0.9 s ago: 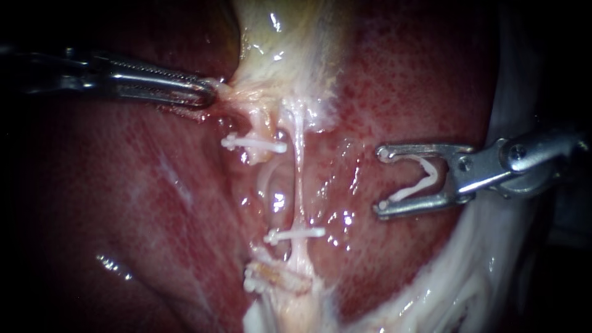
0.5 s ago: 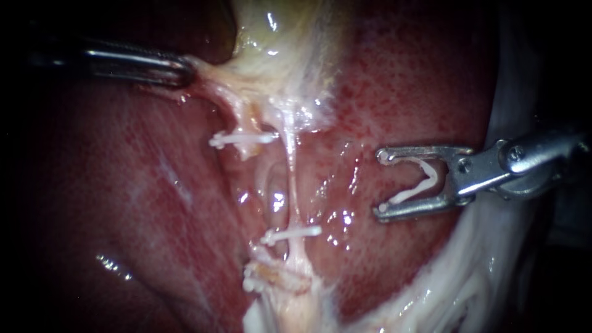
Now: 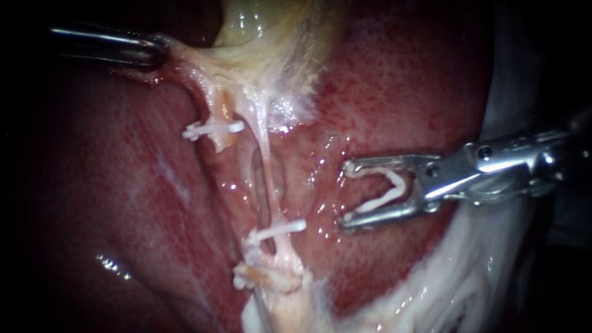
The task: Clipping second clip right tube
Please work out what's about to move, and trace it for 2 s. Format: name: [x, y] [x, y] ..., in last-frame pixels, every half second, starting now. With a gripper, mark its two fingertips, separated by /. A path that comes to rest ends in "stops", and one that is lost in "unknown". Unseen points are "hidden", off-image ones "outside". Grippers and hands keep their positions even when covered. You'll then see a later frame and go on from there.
white surgical clip: [379, 191] [314, 195] [301, 207] [287, 219] [273, 231]
right gripper: [347, 167]/[342, 224] [287, 176]/[278, 225] [271, 195]/[266, 232] [256, 215]/[255, 240] [240, 235]/[244, 247]

